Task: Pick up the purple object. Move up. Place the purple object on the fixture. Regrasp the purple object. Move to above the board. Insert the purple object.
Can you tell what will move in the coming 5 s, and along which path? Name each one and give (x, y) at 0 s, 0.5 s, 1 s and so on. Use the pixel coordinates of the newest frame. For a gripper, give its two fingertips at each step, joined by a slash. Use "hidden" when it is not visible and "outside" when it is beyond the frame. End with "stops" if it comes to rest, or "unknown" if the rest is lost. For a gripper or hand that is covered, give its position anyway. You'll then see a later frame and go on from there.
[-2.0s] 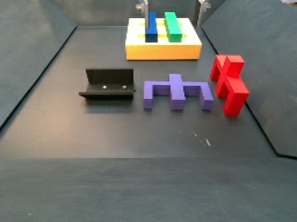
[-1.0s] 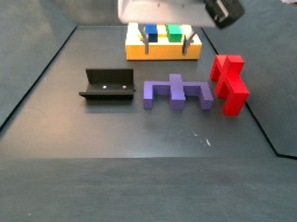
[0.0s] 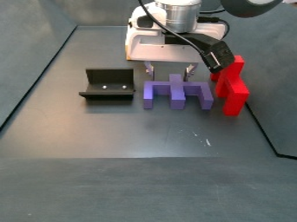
purple three-legged block: (177, 91) (173, 92) (171, 90) (174, 90) (174, 89) (177, 69) (159, 63) (142, 57) (127, 55) (114, 58) (105, 66)
gripper: (153, 81)/(183, 82) (153, 81)/(183, 82) (162, 81)/(175, 81) (162, 80)/(176, 80) (163, 78)/(177, 79) (165, 61)/(180, 61) (152, 58)/(167, 59) (134, 44)/(149, 44) (119, 37)/(135, 37) (104, 37)/(120, 37) (95, 44)/(110, 44)

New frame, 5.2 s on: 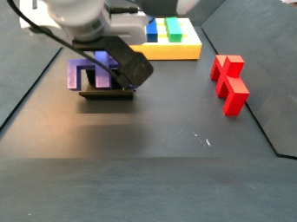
gripper: (93, 50)/(109, 50) (85, 54)/(119, 54) (87, 49)/(119, 50) (84, 48)/(118, 48) (79, 40)/(115, 40) (78, 35)/(115, 36) (73, 37)/(111, 39) (81, 45)/(117, 47) (86, 50)/(121, 51) (86, 51)/(121, 52) (87, 55)/(121, 55)

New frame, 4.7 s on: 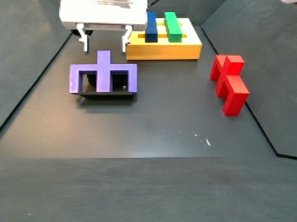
purple three-legged block: (103, 75) (103, 75) (102, 73) (101, 72) (102, 72) (103, 73) (96, 41) (88, 0) hidden hidden hidden
gripper: (87, 52)/(122, 53) (86, 59)/(120, 60) (86, 60)/(120, 62) (96, 59)/(111, 60) (97, 59)/(112, 60) (97, 60)/(113, 60) (89, 23)/(107, 24) outside outside outside outside

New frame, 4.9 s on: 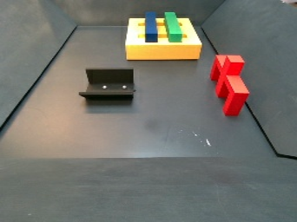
purple three-legged block: hidden hidden (163, 1) (161, 2) (160, 3) (159, 5) (159, 6) (158, 6) (158, 6) (159, 5) (162, 3)

